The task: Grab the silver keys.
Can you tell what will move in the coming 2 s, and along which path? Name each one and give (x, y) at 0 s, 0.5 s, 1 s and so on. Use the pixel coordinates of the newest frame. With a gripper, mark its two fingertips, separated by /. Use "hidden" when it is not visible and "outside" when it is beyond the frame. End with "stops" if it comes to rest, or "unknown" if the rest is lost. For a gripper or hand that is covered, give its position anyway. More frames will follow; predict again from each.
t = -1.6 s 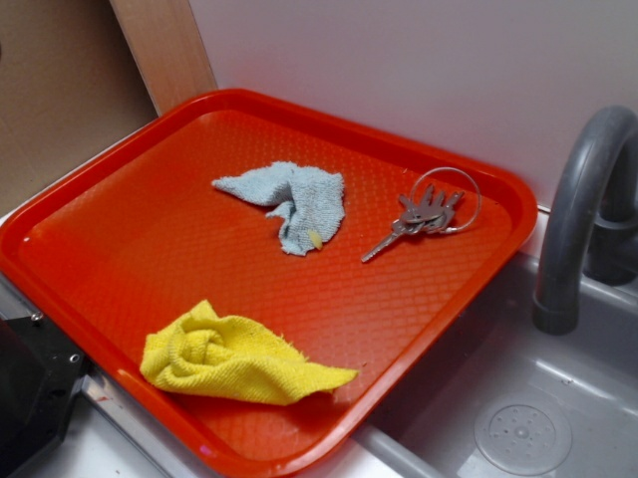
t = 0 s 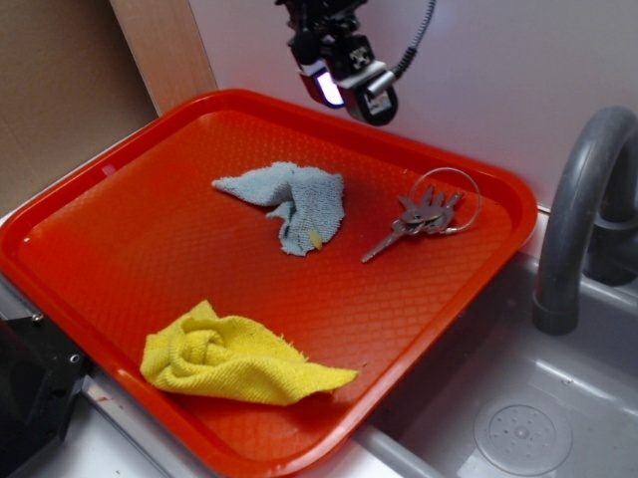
silver keys on a wire ring: (427, 213) (427, 213) (423, 217) (399, 215) (249, 136)
robot's right gripper: (355, 100)/(389, 112) (411, 163)/(447, 184) (448, 199)/(472, 217) (441, 204)/(450, 212) (269, 91)/(279, 99)

